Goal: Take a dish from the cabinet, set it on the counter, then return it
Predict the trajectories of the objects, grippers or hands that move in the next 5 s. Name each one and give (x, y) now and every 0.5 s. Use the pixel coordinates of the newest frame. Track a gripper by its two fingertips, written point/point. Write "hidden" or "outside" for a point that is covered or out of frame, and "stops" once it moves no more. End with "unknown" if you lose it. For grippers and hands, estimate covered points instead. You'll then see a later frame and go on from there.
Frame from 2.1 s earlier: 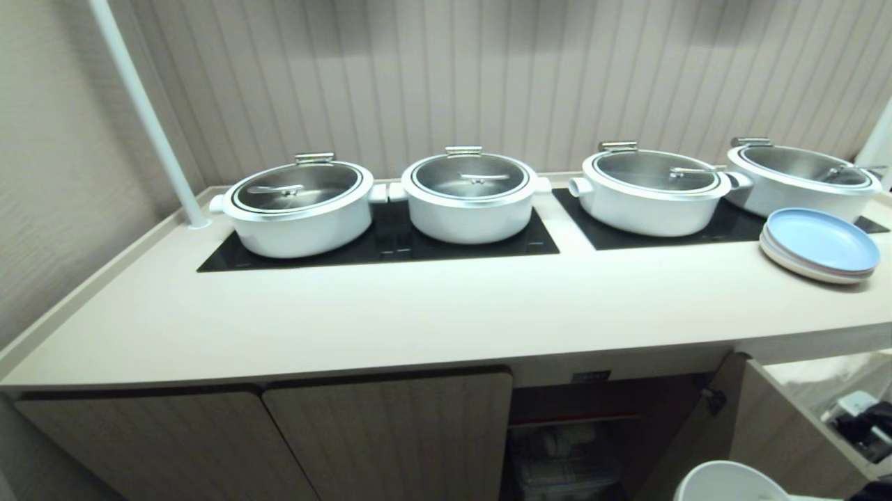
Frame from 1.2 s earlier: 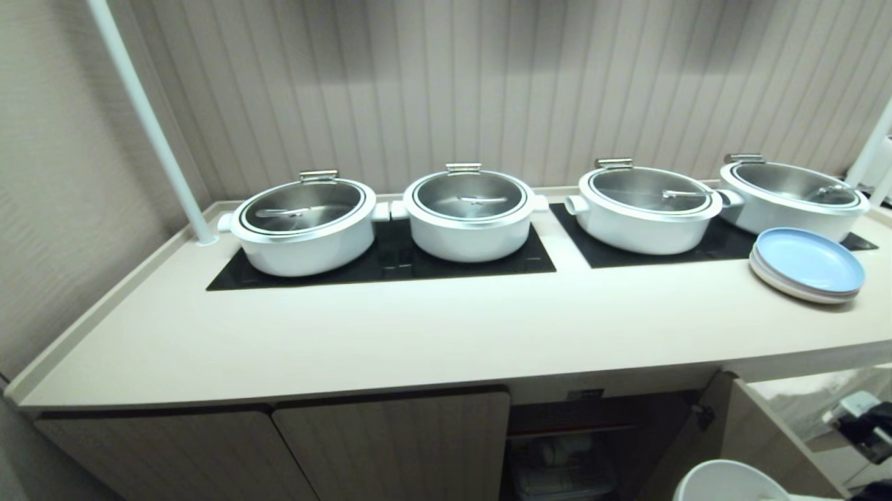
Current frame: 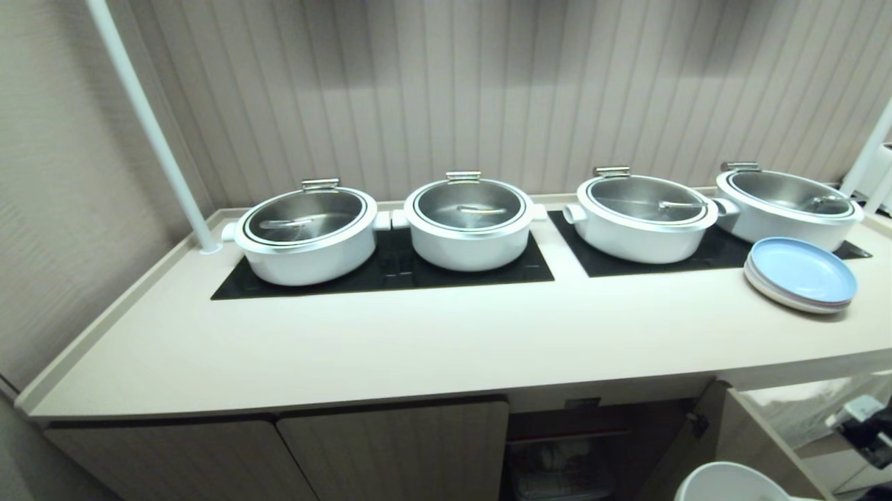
small white bowl: (733, 488) (733, 488) (733, 490) (729, 487) (715, 476) (702, 441) (683, 407) (663, 374) (648, 349) (636, 340) (623, 331)
robot's right gripper: outside outside outside outside (747, 474)/(753, 472) (727, 425)/(732, 424) (701, 374)/(706, 374) (684, 360)/(689, 361) (672, 347)/(677, 348) (660, 338)/(665, 338) (646, 331)/(650, 331)

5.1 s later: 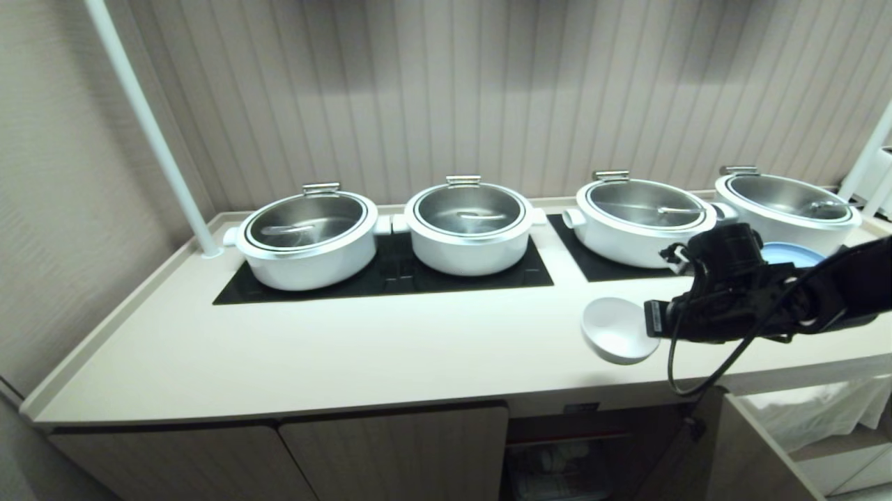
small white bowl: (620, 330) (609, 324) (600, 322) (598, 327) stops
robot's right gripper: (644, 329)/(648, 330) (631, 325)/(635, 326) (622, 322)/(626, 322) (621, 327)/(625, 327) (621, 331)/(626, 331) (622, 334)/(626, 334) (621, 333)/(625, 334) (620, 332)/(624, 332) (612, 333)/(633, 336) (603, 329)/(642, 335) (601, 321)/(647, 328)

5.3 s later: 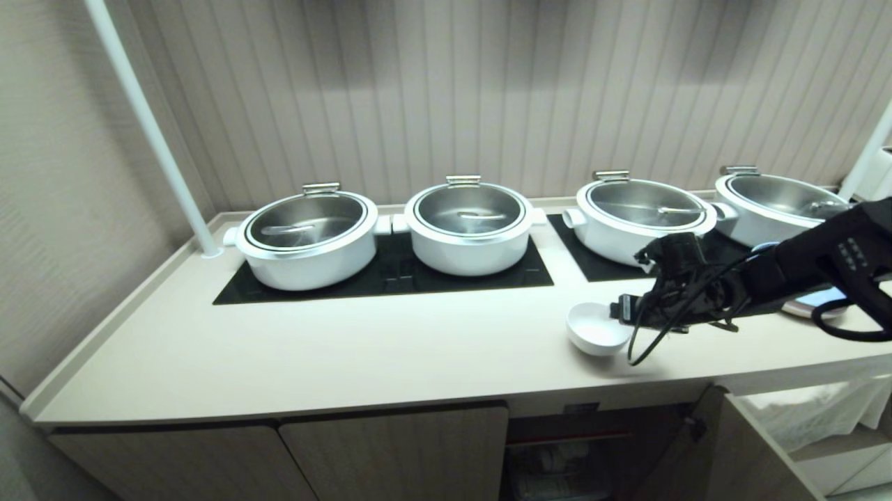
robot's right gripper: (604, 318)/(654, 325) (609, 313)/(661, 316) (617, 310)/(669, 306) (649, 318)/(657, 317) (662, 314)/(664, 314) (672, 320)/(674, 320) (712, 379)/(714, 378) (779, 442)/(782, 441) outside outside outside

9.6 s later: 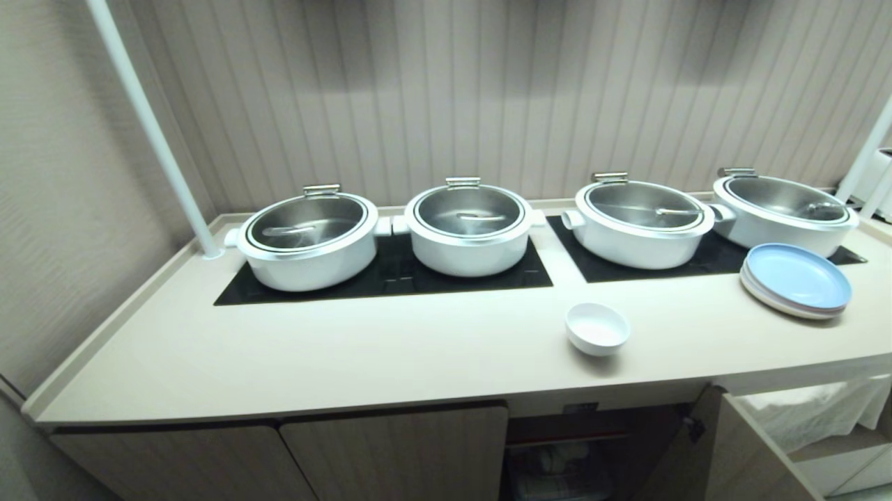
robot's right gripper: outside (878, 409)/(881, 408) (776, 309)/(778, 308) (702, 296)/(704, 295) (675, 296)/(677, 296) (664, 327)/(665, 327) (642, 328)/(664, 321) (626, 334)/(662, 322) (609, 334)/(650, 323) (603, 341)/(645, 330) (600, 344)/(642, 333)

